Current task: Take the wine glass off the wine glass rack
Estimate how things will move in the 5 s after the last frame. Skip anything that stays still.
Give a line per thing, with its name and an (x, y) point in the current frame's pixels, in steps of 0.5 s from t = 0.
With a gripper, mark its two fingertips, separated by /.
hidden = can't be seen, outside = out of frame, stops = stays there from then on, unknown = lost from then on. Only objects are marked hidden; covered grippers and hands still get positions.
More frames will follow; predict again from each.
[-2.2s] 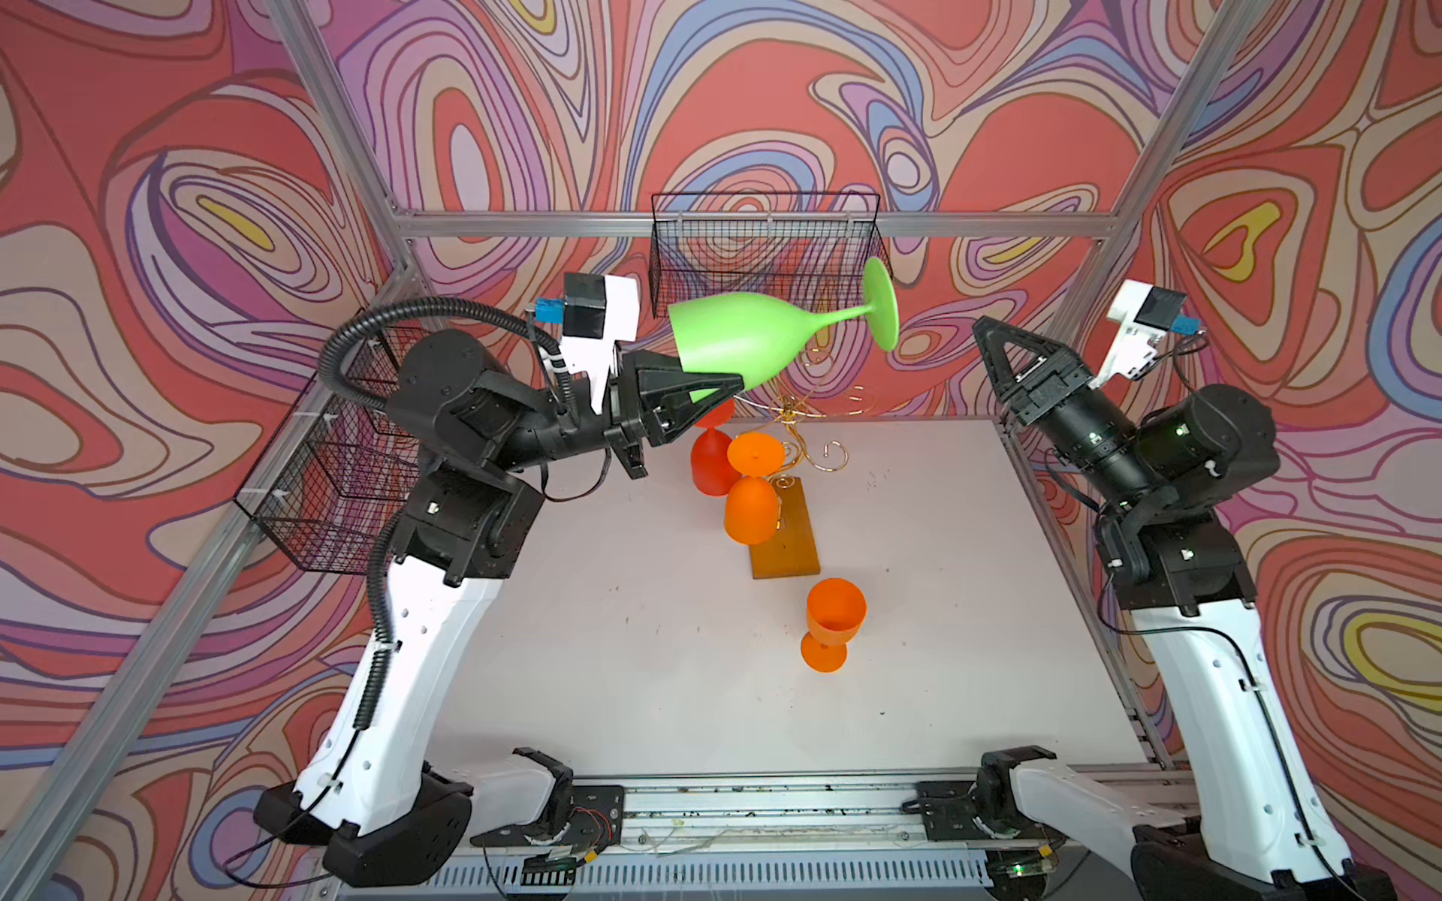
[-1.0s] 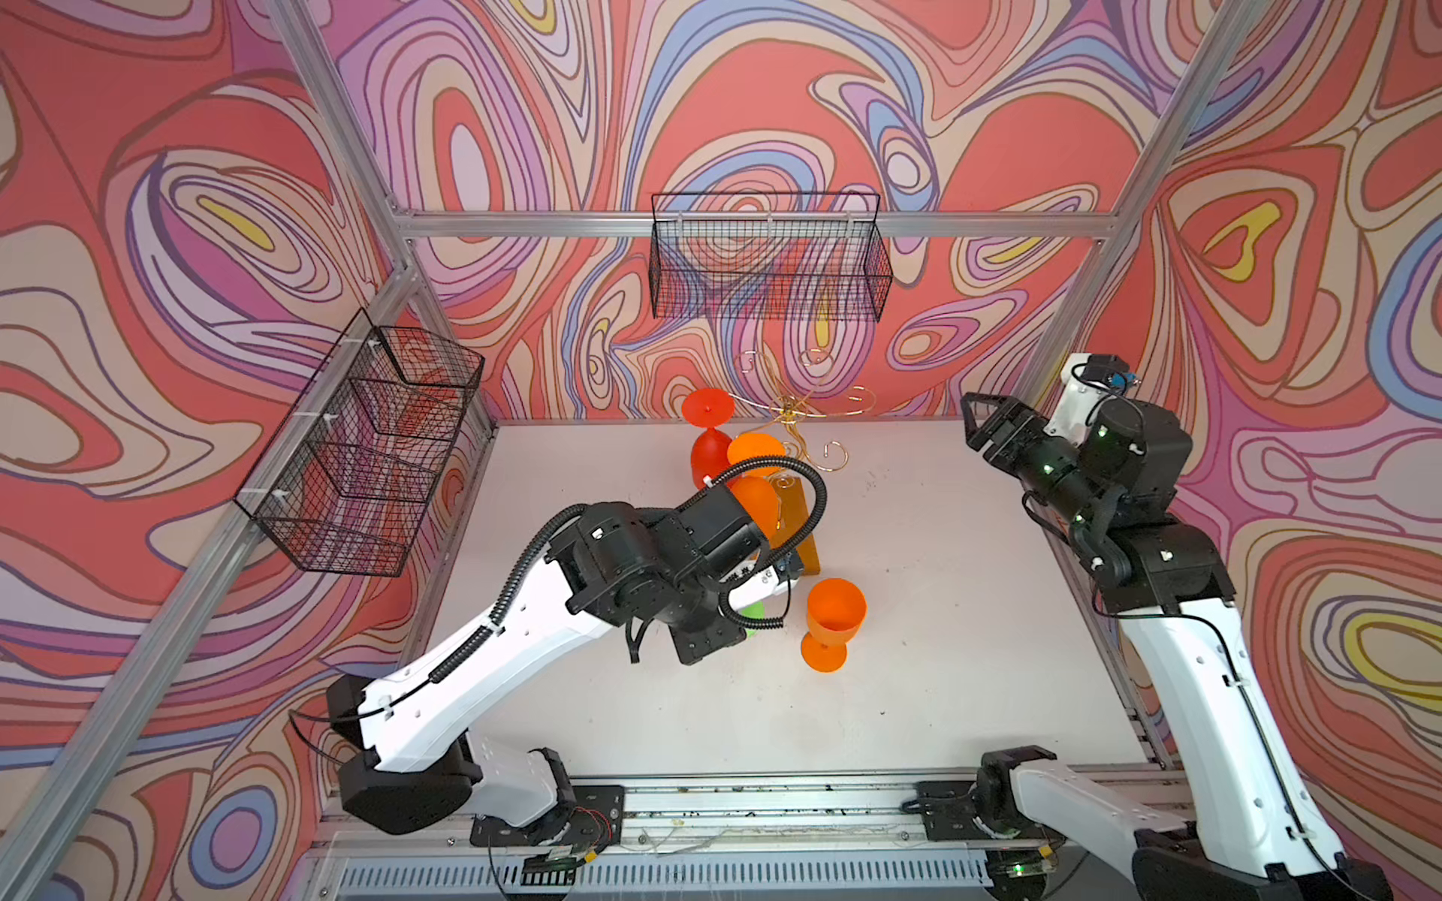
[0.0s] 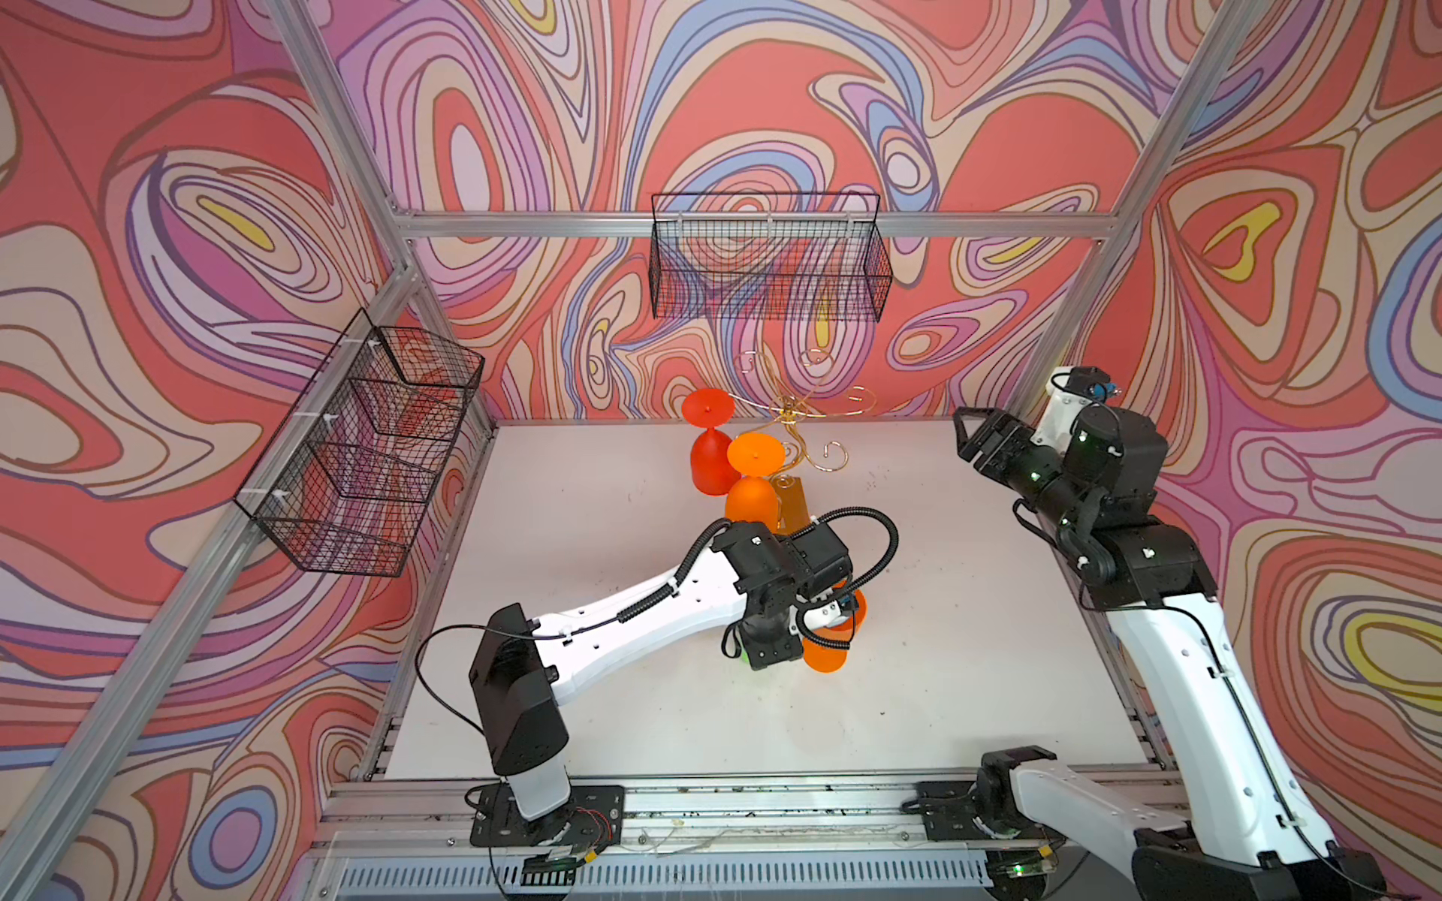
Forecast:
robot's left gripper: (767, 643)/(768, 645) (764, 646)/(765, 648) (759, 628)/(770, 661) (760, 585)/(783, 647) (657, 489)/(713, 557) (638, 459)/(705, 514) (630, 451)/(700, 504) stops
robot's right gripper: (957, 412)/(996, 433) (957, 413)/(996, 434) (957, 413)/(996, 434) (957, 413)/(996, 433) (931, 414)/(963, 430) (875, 454)/(900, 469) (862, 431)/(874, 446) (789, 454)/(801, 471) (776, 458)/(788, 475) (764, 469)/(777, 485) (759, 467)/(770, 480)

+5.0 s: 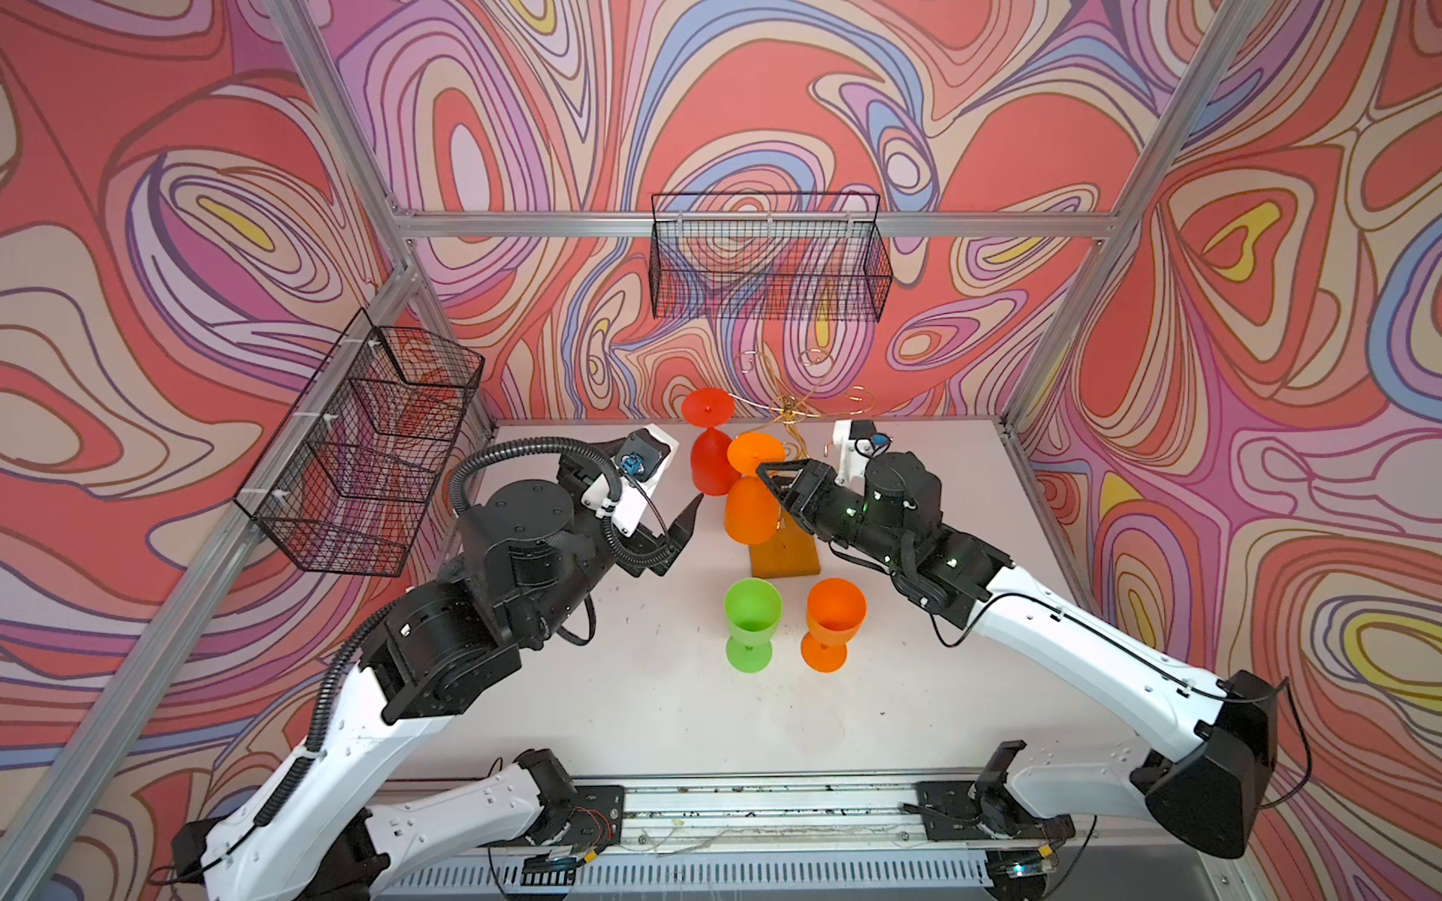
light orange wine glass: (755, 489) (756, 490) (757, 490) (758, 485) (765, 475) (771, 465) (771, 460) (760, 460) (757, 456) (767, 449) (777, 445)
robot's right gripper: (759, 468)/(770, 480) (757, 461)/(766, 472) (760, 459)/(766, 465) (762, 463)/(764, 465) (764, 464)/(764, 464) (776, 458)/(776, 458) (783, 453)/(783, 453) (761, 462)/(761, 462) (770, 443)/(770, 443) (780, 436)/(780, 436) (801, 430)/(801, 430)

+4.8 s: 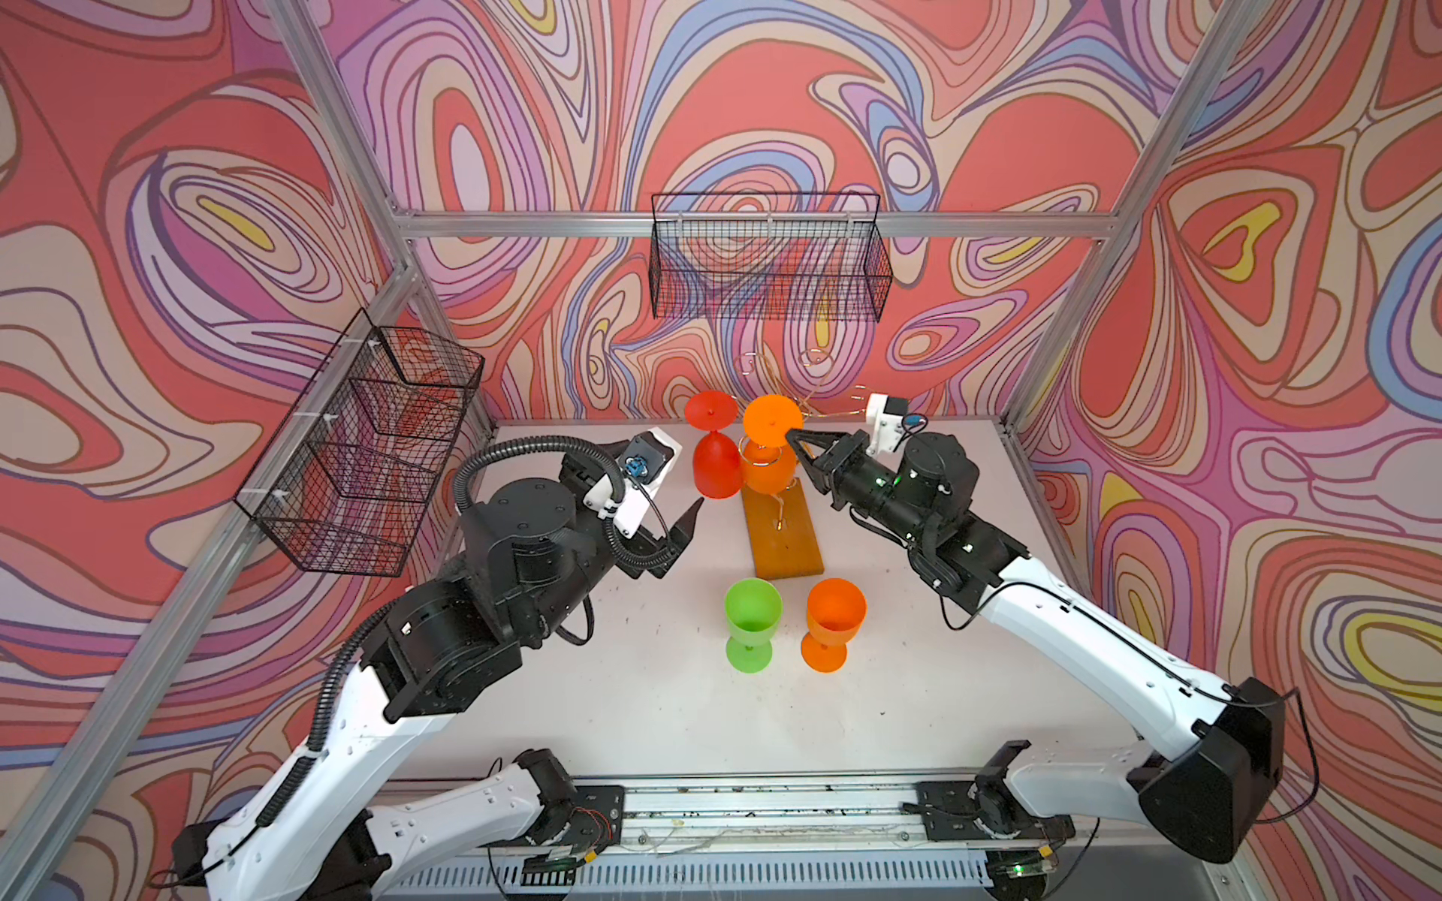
light orange wine glass: (771, 446) (785, 445) (790, 455) (797, 466) (803, 472) (807, 466) (818, 428) (807, 376) (789, 348) (782, 342) (764, 340)
robot's left gripper: (629, 444)/(696, 497) (637, 444)/(703, 498) (638, 444)/(704, 498) (648, 445)/(711, 499) (654, 441)/(716, 494) (660, 437)/(721, 485) (663, 437)/(723, 482) (659, 436)/(713, 473) (690, 375)/(703, 406) (698, 348)/(698, 385) (706, 349)/(704, 386)
robot's right gripper: (790, 432)/(790, 432) (805, 434)/(805, 434) (810, 440)/(810, 440) (815, 454)/(815, 454) (826, 461)/(826, 461) (840, 454)/(840, 454) (858, 425)/(858, 425) (855, 387)/(855, 387) (851, 363)/(851, 363) (853, 359)/(853, 359) (834, 354)/(834, 354)

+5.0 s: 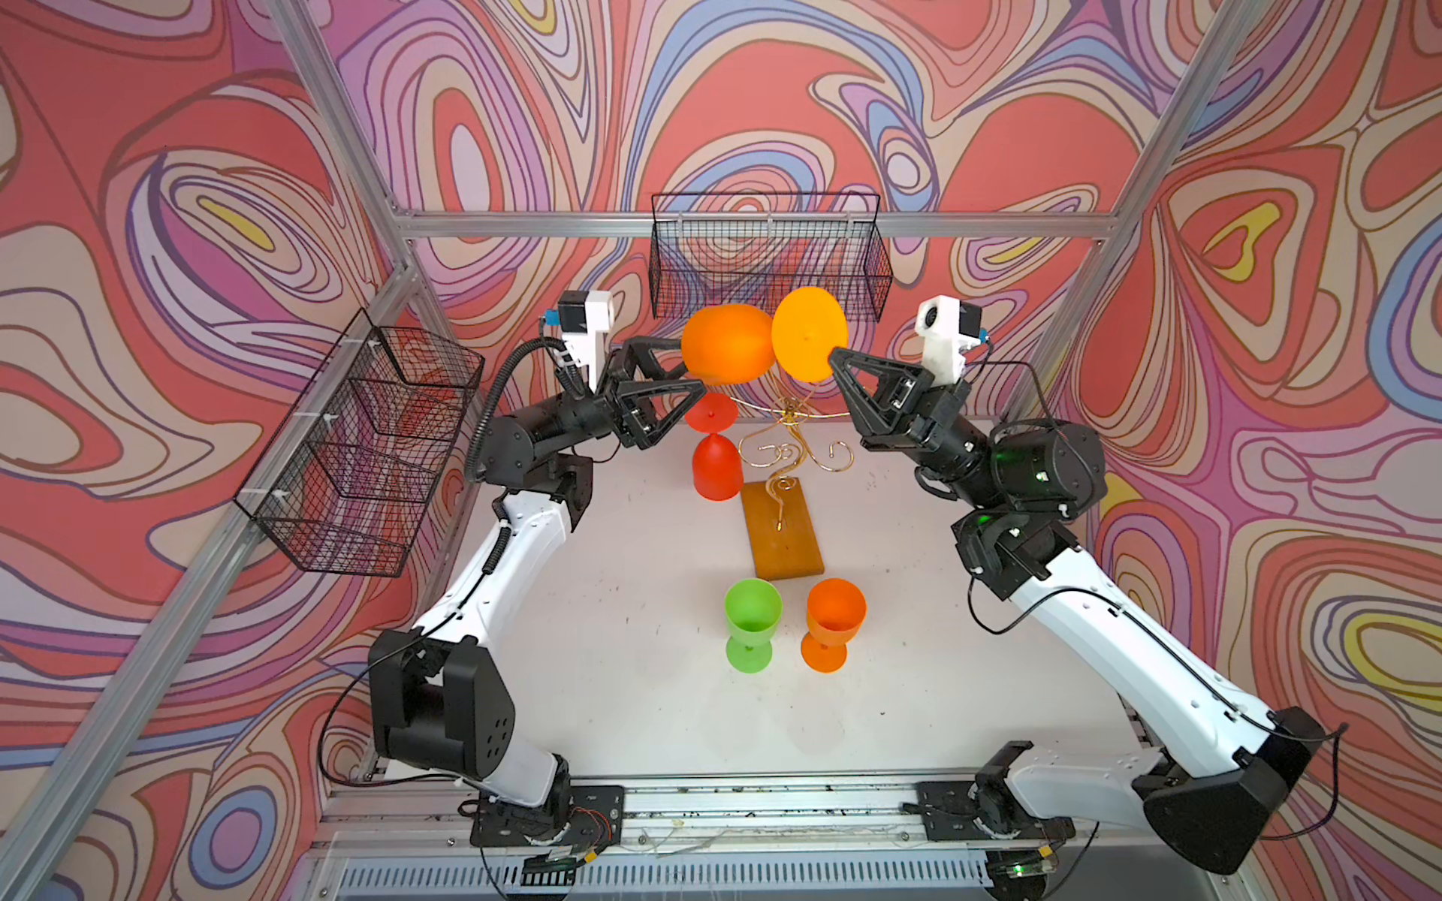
light orange wine glass: (764, 340) (768, 333) (762, 330) (755, 333) (747, 341) (732, 341) (721, 334) (681, 369) (652, 469) (642, 533) (656, 572)
robot's left gripper: (706, 349)/(704, 386) (708, 356)/(706, 379) (707, 355)/(705, 375) (706, 360)/(705, 373) (706, 375)/(706, 377) (699, 375)/(699, 377) (693, 376)/(693, 377) (651, 412)/(652, 414) (631, 512)/(633, 513) (633, 563)/(635, 564) (657, 576)/(659, 578)
robot's right gripper: (834, 354)/(834, 354) (855, 339)/(855, 339) (855, 331)/(855, 331) (853, 330)/(853, 330) (850, 330)/(850, 330) (858, 336)/(835, 353) (918, 339)/(911, 350) (926, 383)/(939, 394) (916, 399)/(935, 411) (910, 409)/(932, 421) (916, 415)/(940, 427)

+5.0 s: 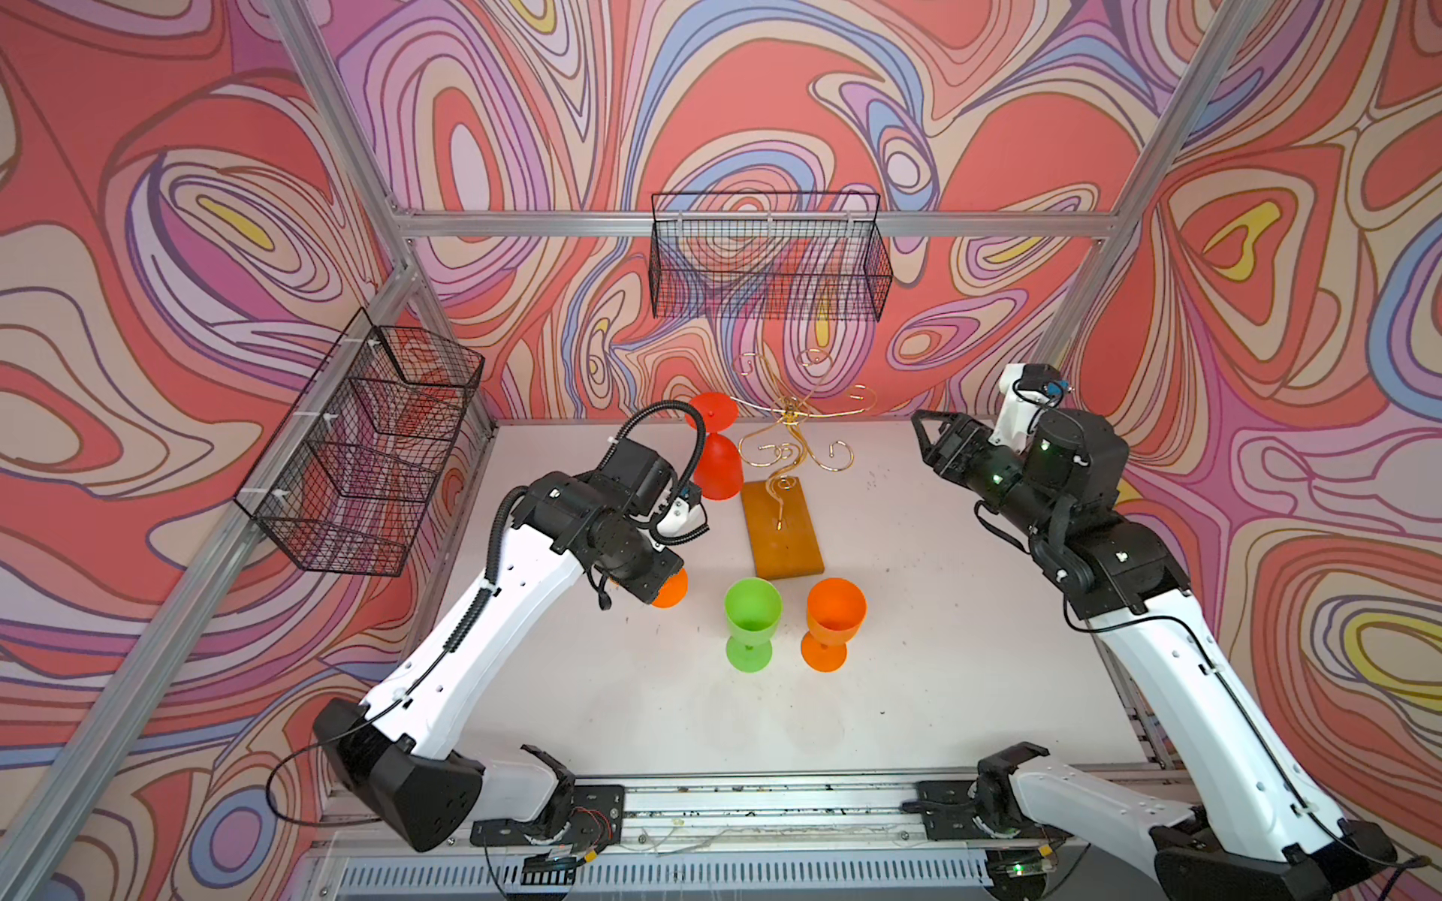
light orange wine glass: (656, 572) (669, 582) (677, 584) stops
robot's left gripper: (657, 576)/(659, 578) (676, 584)/(677, 586) (684, 589)/(685, 590) (689, 589)/(696, 595) (683, 575)/(709, 598) (678, 543)/(715, 575) (646, 510)/(688, 543) (619, 451)/(652, 449) (639, 405)/(641, 387) (650, 411)/(651, 392) (670, 419)/(672, 401)

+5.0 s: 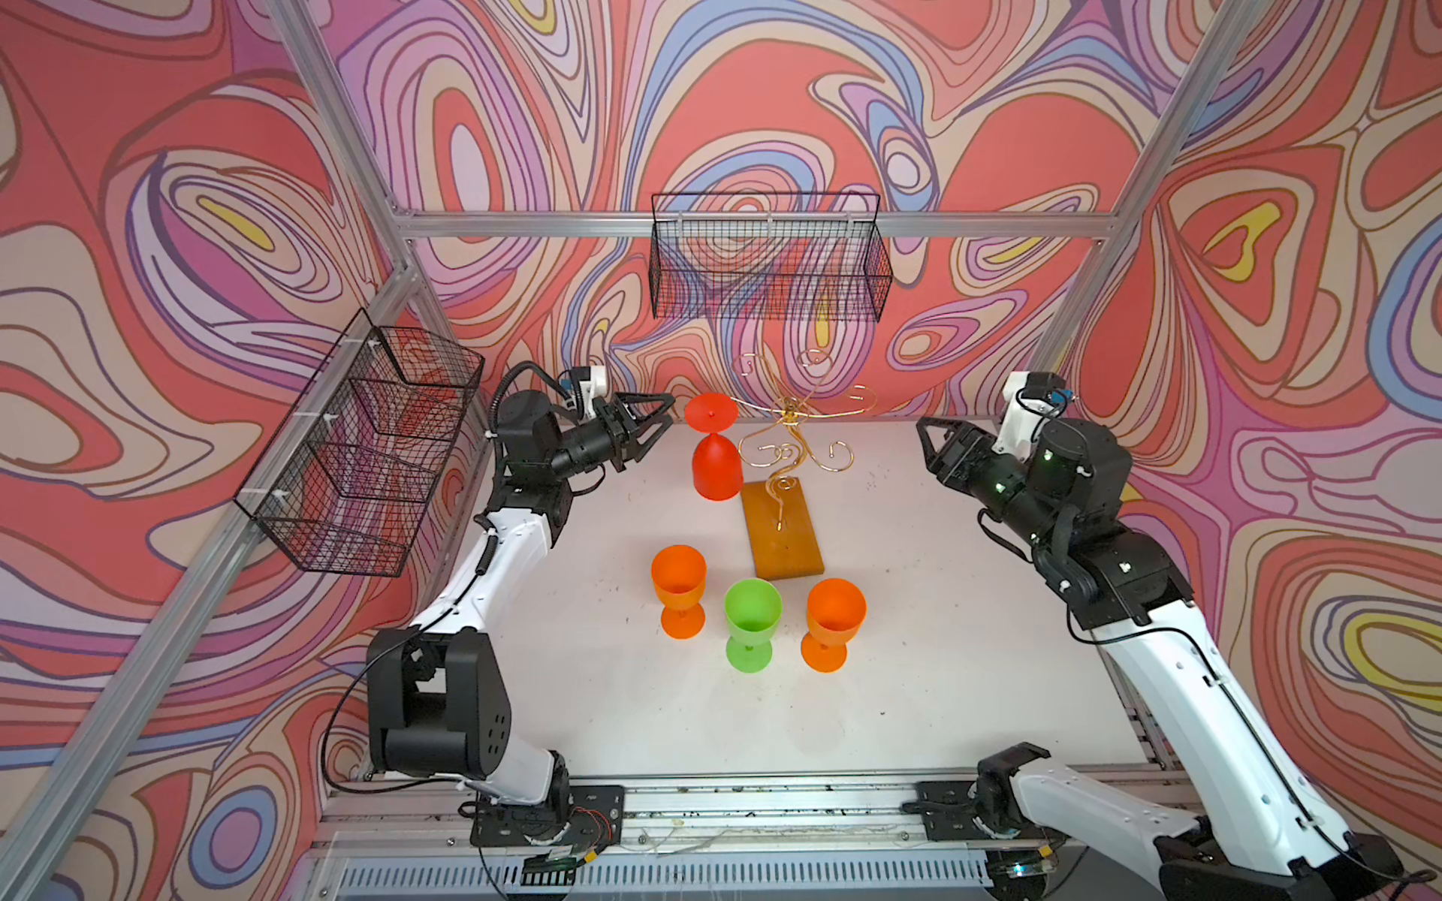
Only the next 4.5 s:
red wine glass: (714, 448) (714, 448) (714, 448) (714, 448) (714, 448) (714, 445) (719, 436) (717, 429) stops
robot's left gripper: (670, 419)/(672, 401) (678, 416)/(680, 400) (689, 422)/(692, 406) (691, 421)/(693, 409) (692, 419)/(694, 411) (694, 417)/(694, 415) (695, 418)/(695, 416) (693, 402)/(693, 400) stops

